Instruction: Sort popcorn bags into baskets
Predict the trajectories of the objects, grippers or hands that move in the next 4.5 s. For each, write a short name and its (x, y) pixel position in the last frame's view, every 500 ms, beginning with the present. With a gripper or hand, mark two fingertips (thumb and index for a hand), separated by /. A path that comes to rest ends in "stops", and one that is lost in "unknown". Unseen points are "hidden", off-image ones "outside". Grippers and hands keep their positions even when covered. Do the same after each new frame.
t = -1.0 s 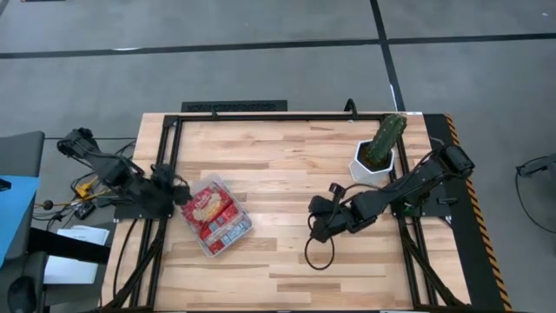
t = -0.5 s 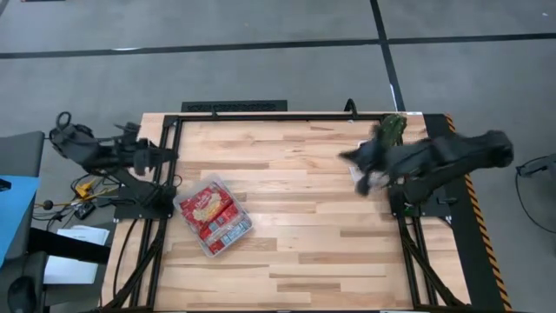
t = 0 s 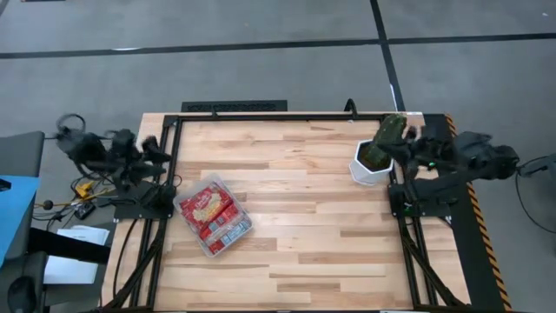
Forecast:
human hand: outside outside outside outside outside outside (2, 296)/(23, 291) (7, 284)/(28, 278) stops
robot's left gripper: (173, 157)/(165, 169) (190, 192)/(180, 205) (206, 212)/(196, 224) (207, 212)/(196, 225) (211, 214)/(203, 227) stops
robot's right gripper: (380, 142)/(381, 142) (356, 181)/(356, 181) (354, 190)/(354, 188) (350, 191)/(350, 190) stops

